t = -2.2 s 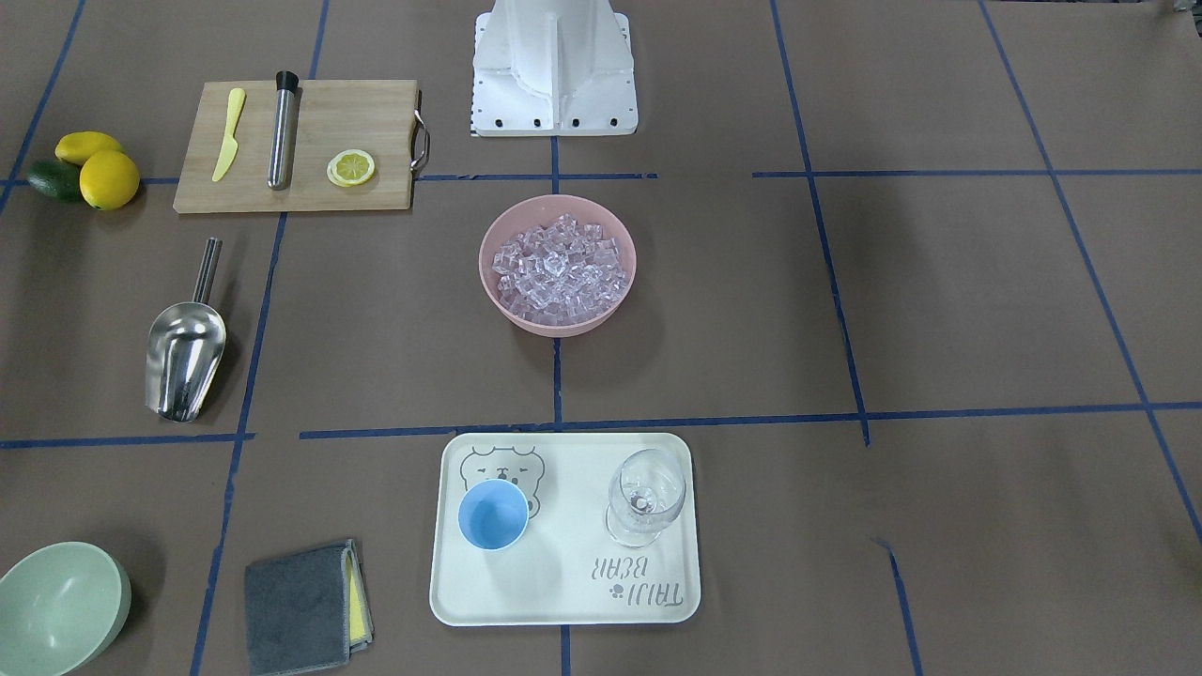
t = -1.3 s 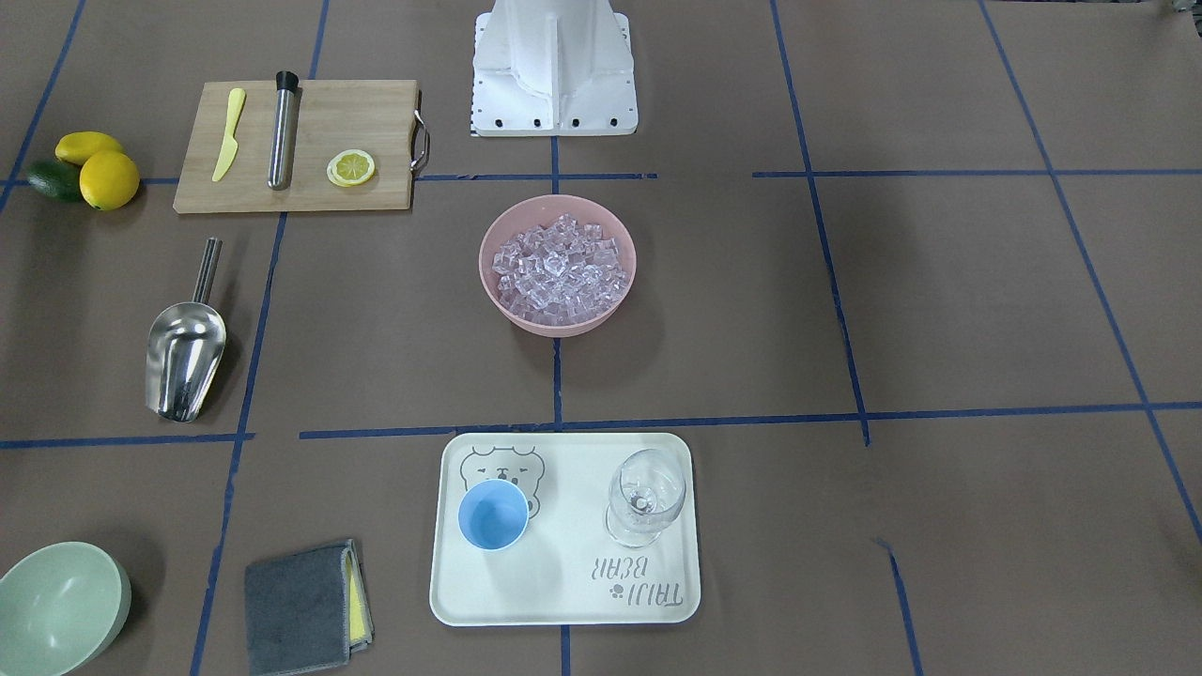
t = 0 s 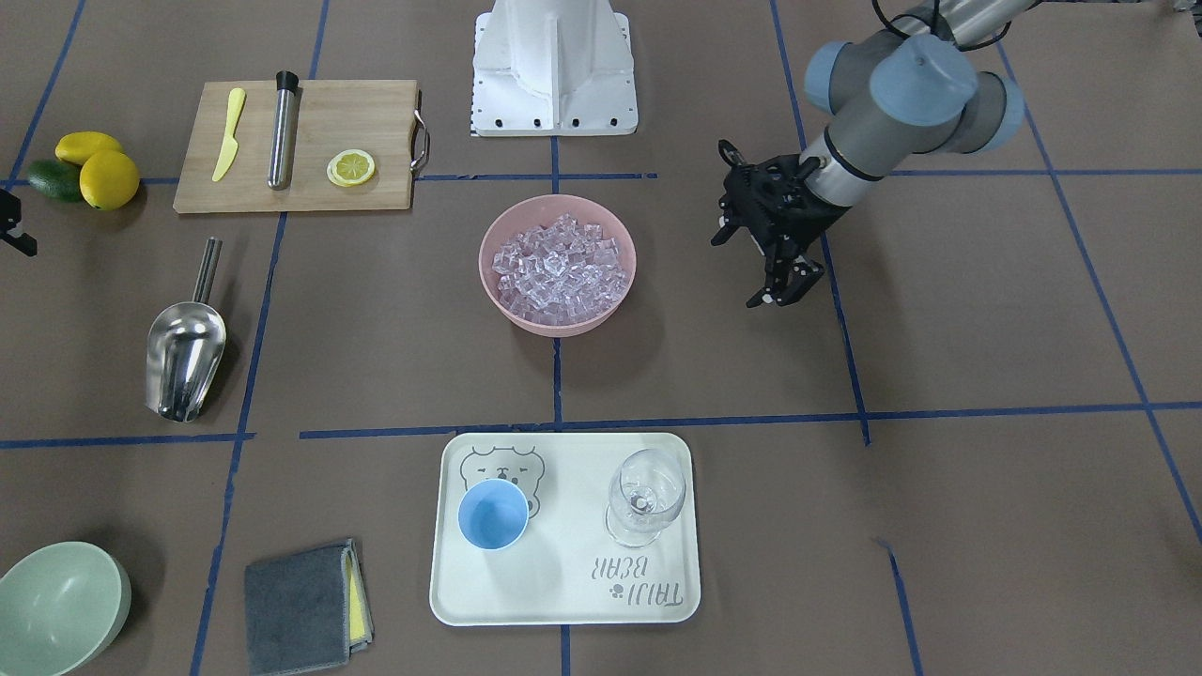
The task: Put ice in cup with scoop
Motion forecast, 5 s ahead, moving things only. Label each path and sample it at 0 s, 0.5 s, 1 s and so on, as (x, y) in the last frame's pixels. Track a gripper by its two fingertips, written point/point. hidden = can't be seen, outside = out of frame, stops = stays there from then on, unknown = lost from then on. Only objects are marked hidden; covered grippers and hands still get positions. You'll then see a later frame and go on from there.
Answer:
metal ice scoop: (186, 346) (186, 346) (186, 346) (186, 346) (186, 346) (185, 346) (183, 347) (181, 347) (224, 325) (279, 297) (334, 269)
robot's left gripper: (754, 304)/(721, 247) (682, 303)/(661, 249) (660, 294)/(645, 240) stops
robot's right gripper: (33, 251)/outside (63, 233)/outside (143, 206)/(75, 221) (221, 222)/(152, 219) (249, 239)/(185, 230) (246, 256)/(184, 245) (247, 266)/(190, 256) (230, 269)/(209, 265) (231, 255)/(215, 254) (250, 216)/(234, 218) (301, 179)/(285, 186)

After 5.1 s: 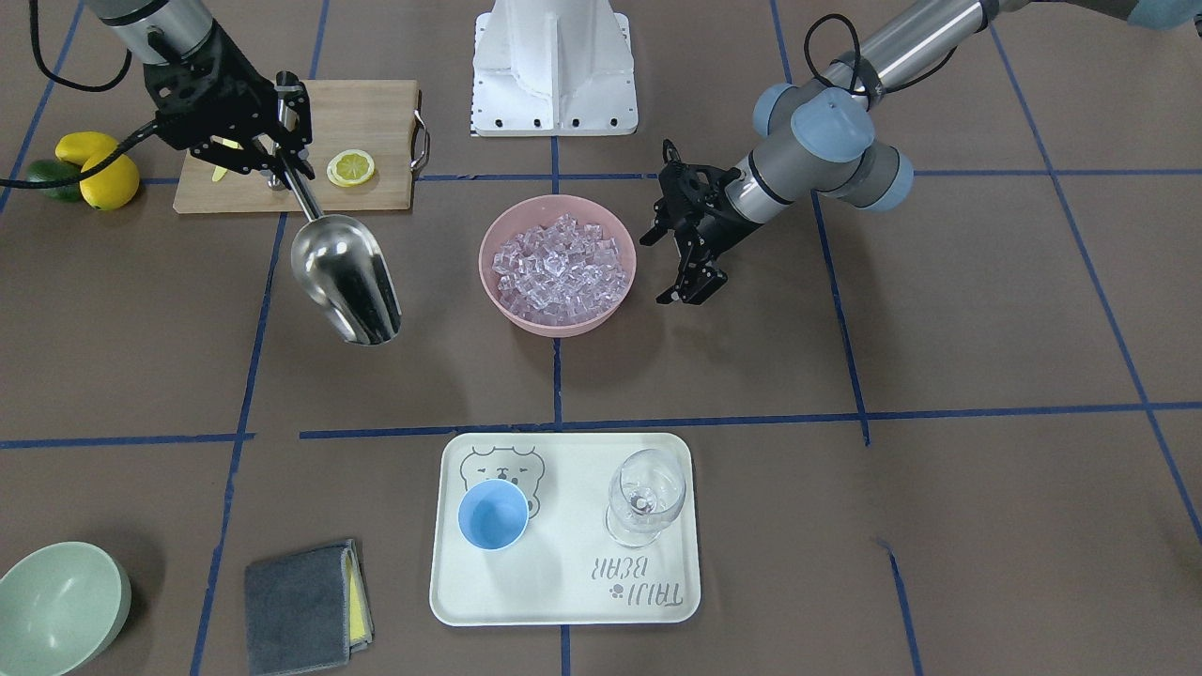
metal ice scoop: (340, 267) (391, 248) (443, 229) (473, 214) (473, 206) (476, 201) (481, 200) (493, 210) (507, 226) (517, 237) (518, 239)
robot's left gripper: (658, 301)/(643, 247) (659, 324)/(648, 271) (648, 315)/(646, 261) (637, 316)/(636, 261) (632, 314)/(630, 259) stops
robot's right gripper: (309, 177)/(293, 184) (381, 143)/(365, 153) (395, 128)/(381, 139) (409, 130)/(397, 142) (394, 131)/(385, 145) (400, 128)/(393, 142) (412, 131)/(406, 145) (428, 147)/(422, 161) (439, 172)/(431, 185) (426, 182)/(419, 195) (429, 190)/(421, 203)

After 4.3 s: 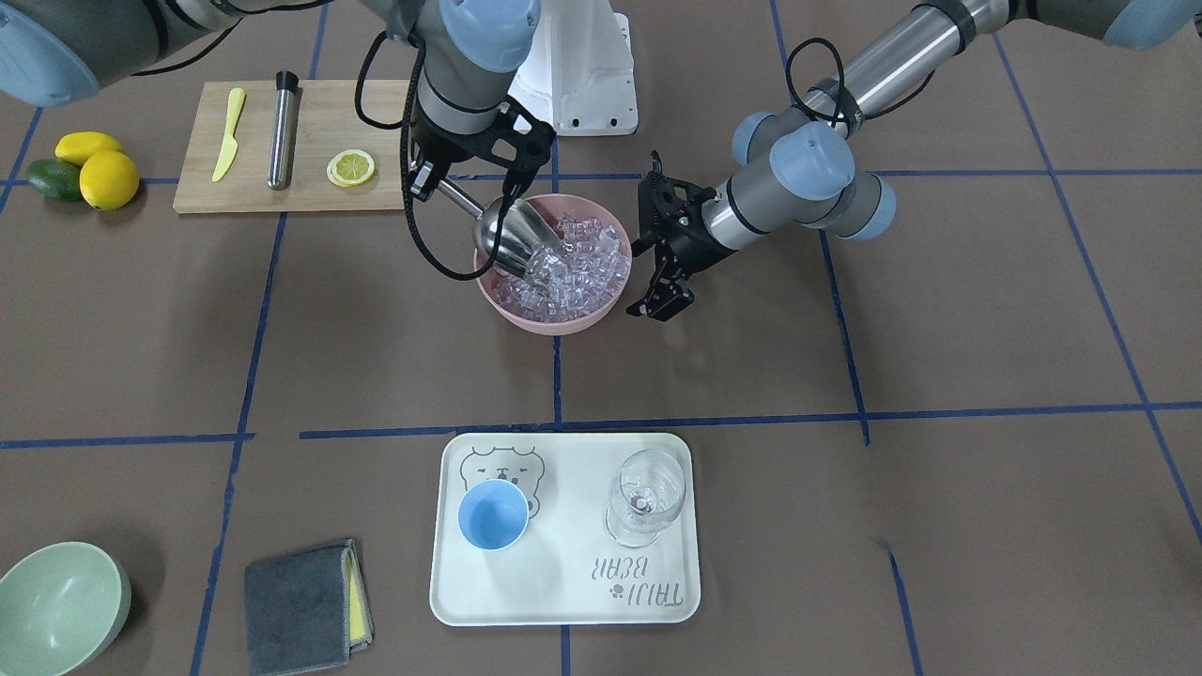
robot's right gripper: (433, 176)/(426, 189) (425, 190)/(418, 203) (434, 191)/(427, 204) (439, 201)/(433, 214) (430, 196)/(423, 208) (437, 204)/(429, 216) (440, 197)/(432, 210) (430, 192)/(423, 205) (433, 183)/(426, 196) stops

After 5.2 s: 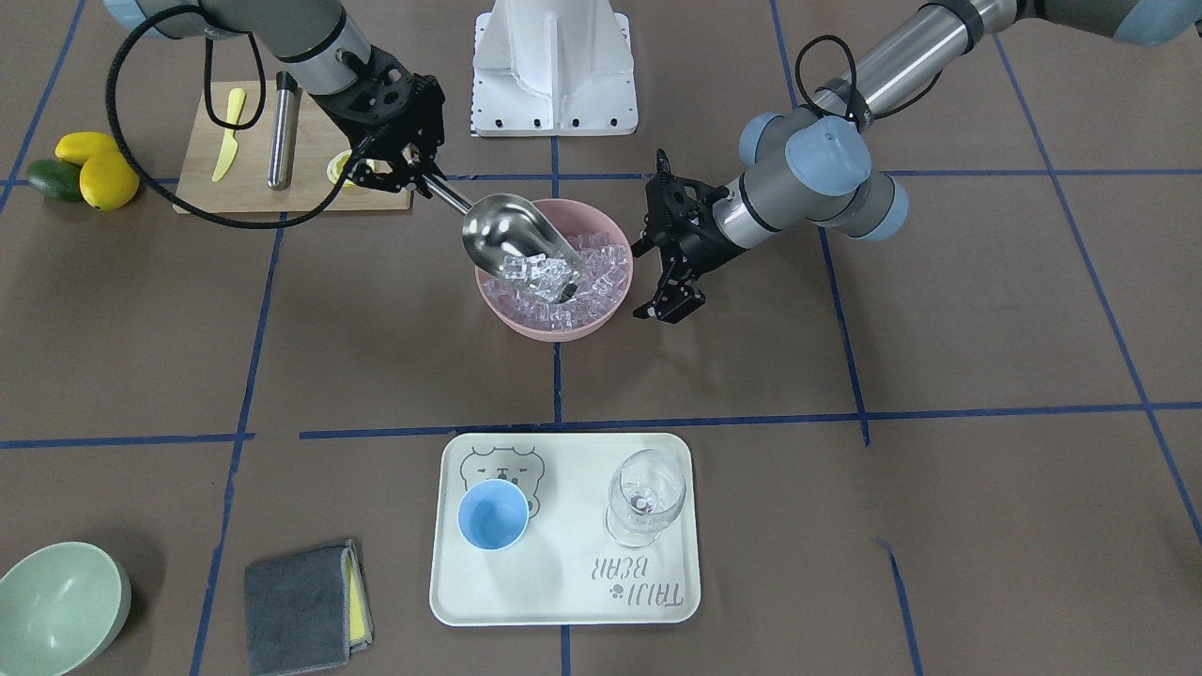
metal ice scoop: (513, 240) (480, 308) (446, 376) (428, 423) (431, 439) (434, 453) (438, 461) (422, 458) (395, 450) (322, 433) (222, 410)
small batch of clear ice cubes: (539, 274) (505, 341) (471, 409) (457, 459) (472, 485) (487, 510) (494, 519) stops
robot's left gripper: (639, 317)/(632, 260) (643, 320)/(636, 263) (649, 321)/(641, 265) (651, 322)/(642, 266) (651, 323)/(643, 266) (652, 323)/(644, 266) (652, 323)/(644, 267) (654, 324)/(646, 268) (655, 324)/(647, 268) (674, 339)/(661, 282) (795, 393)/(764, 336)
robot's right gripper: (423, 200)/(411, 212) (370, 259)/(356, 271) (356, 320)/(341, 332) (346, 341)/(331, 354) (345, 345)/(330, 359) (350, 355)/(334, 369) (350, 362)/(334, 376) (354, 367)/(338, 383) (330, 359)/(313, 376) (249, 306)/(230, 317) (181, 260)/(160, 265)

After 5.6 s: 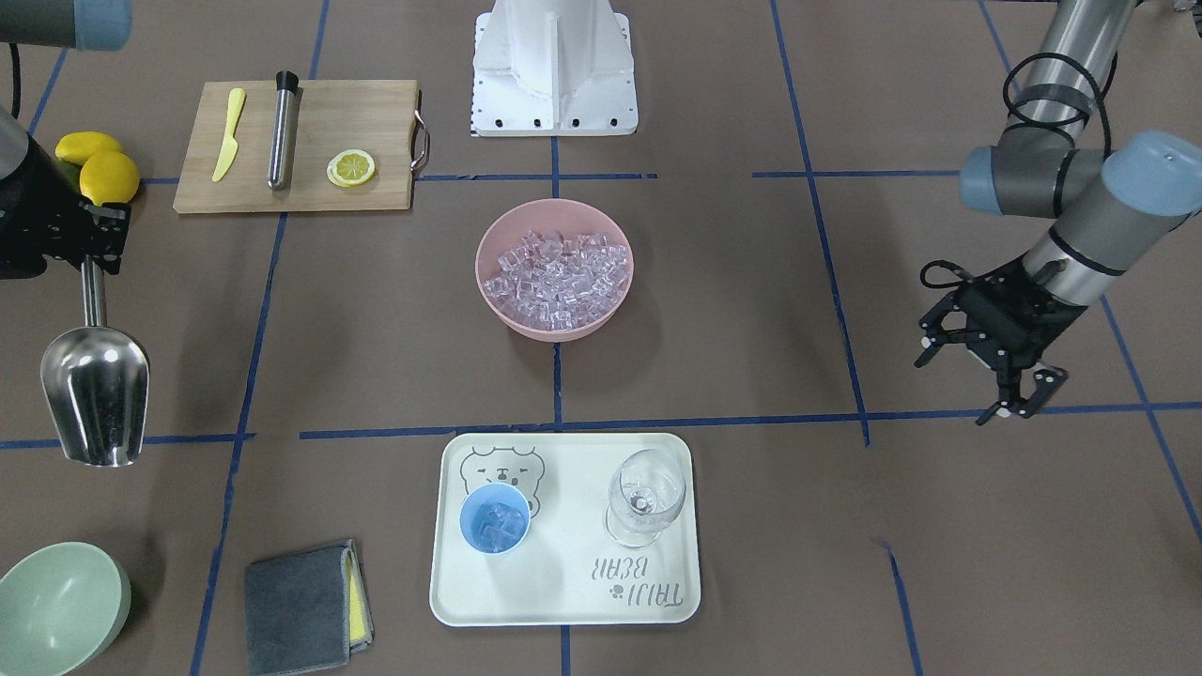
metal ice scoop: (96, 381) (113, 373) (133, 364) (159, 355) (185, 346) stops
robot's left gripper: (1009, 415)/(949, 364) (1139, 386)/(1060, 354) (1173, 360)/(1094, 340) (1170, 342)/(1094, 323) (1170, 336)/(1094, 318) (1172, 330)/(1096, 313) outside/(1143, 300) outside outside stops
robot's right gripper: (109, 271)/(89, 272) (108, 270)/(89, 271) (169, 263)/(152, 263) (197, 255)/(181, 255) (208, 253)/(180, 253) (217, 250)/(162, 250) (122, 273)/(42, 277) outside outside stops

